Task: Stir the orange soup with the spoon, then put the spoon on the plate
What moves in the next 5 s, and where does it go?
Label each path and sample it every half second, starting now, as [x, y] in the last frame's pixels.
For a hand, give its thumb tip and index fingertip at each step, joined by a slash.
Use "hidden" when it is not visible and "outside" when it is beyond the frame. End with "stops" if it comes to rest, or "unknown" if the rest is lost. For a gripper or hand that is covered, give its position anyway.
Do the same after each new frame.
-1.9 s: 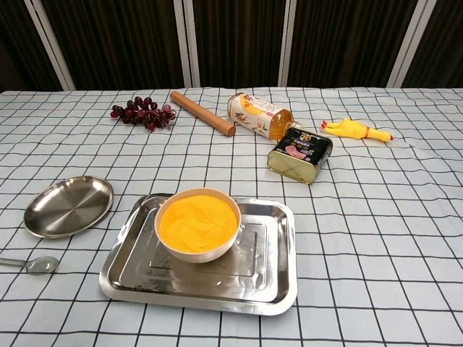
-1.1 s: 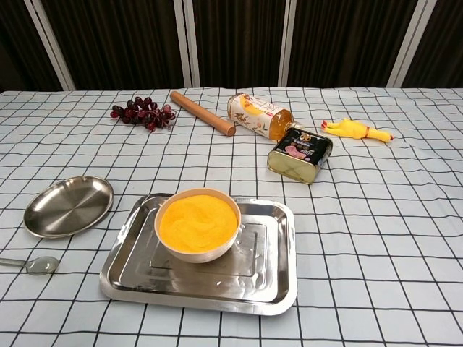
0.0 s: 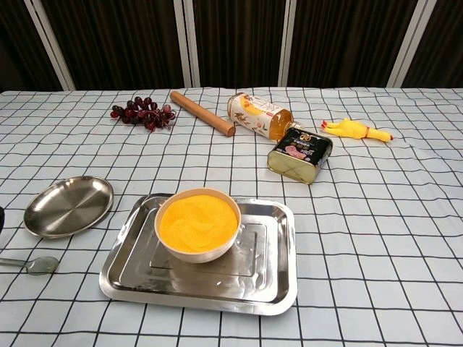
clear plastic spoon: [22, 264] [22, 264] [21, 264] [19, 262] [28, 225] [73, 191] [133, 188] [166, 200] [172, 206] stops
five-fingered robot hand: [0, 259]/[0, 239] [0, 265]/[0, 252] [0, 265]/[1, 256] [0, 261]/[1, 252] [7, 224]/[12, 215] [49, 190]/[55, 182] [105, 183]/[111, 175] [137, 195]/[143, 184] [143, 208]/[160, 178] [85, 177]/[103, 145] [109, 181]/[118, 168]

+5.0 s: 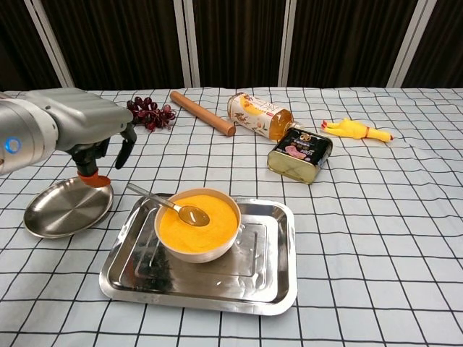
clear plastic spoon: [172, 206] [172, 206] [172, 206] [172, 206] [172, 207] [169, 184] [168, 174] [183, 167] [192, 169] [196, 181] [205, 188]
five-fingered robot hand: [109, 181]/[118, 168] [130, 192]/[139, 180] [135, 196]/[143, 186] [141, 197]/[146, 190] [141, 197]/[146, 191] [139, 169]/[144, 163] [144, 151]/[150, 145] [169, 142]/[177, 137] [186, 145]/[194, 141] [191, 157]/[200, 153] [201, 163]/[209, 159]

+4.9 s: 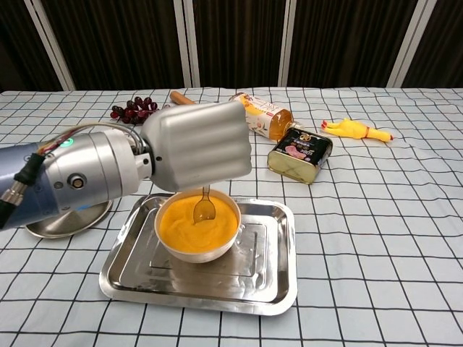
clear plastic spoon: [206, 190] [200, 179] [179, 170] [184, 182] [195, 184] [192, 174] [198, 191] [194, 196] [187, 185] [194, 186] [197, 194]
five-fingered robot hand: [203, 166]/[211, 162] [192, 150]/[202, 146] [172, 145]/[182, 140] [179, 158]/[188, 153] [187, 157]/[196, 153] [183, 146]/[192, 142] [190, 162]/[200, 158] [187, 167]/[197, 163] [179, 156]/[188, 152] [185, 156]/[195, 152] [189, 164]/[198, 159]

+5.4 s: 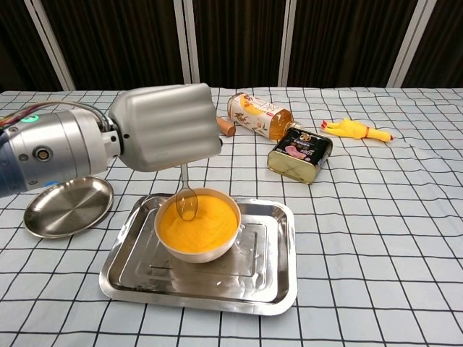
clear plastic spoon: [184, 179] [185, 169] [187, 186] [195, 192] [200, 187] [192, 181] [187, 178] [187, 177] [187, 175] [175, 168] [140, 149]
five-fingered robot hand: [176, 151]/[186, 147] [177, 142]/[186, 138] [181, 162]/[190, 158] [190, 166]/[199, 161] [193, 159]/[202, 154] [184, 151]/[194, 147] [180, 149]/[190, 144] [182, 149]/[192, 145] [185, 150]/[194, 146] [168, 142]/[177, 137] [121, 122]/[129, 116]

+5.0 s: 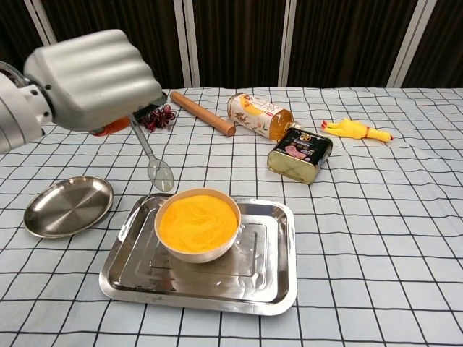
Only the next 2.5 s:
clear plastic spoon: [147, 149] [44, 151] [31, 181] [60, 183] [80, 174] [80, 172]
five-fingered robot hand: [129, 121]/[137, 116] [17, 135]/[24, 128] [6, 170]/[9, 163] [6, 187]/[9, 173] outside outside

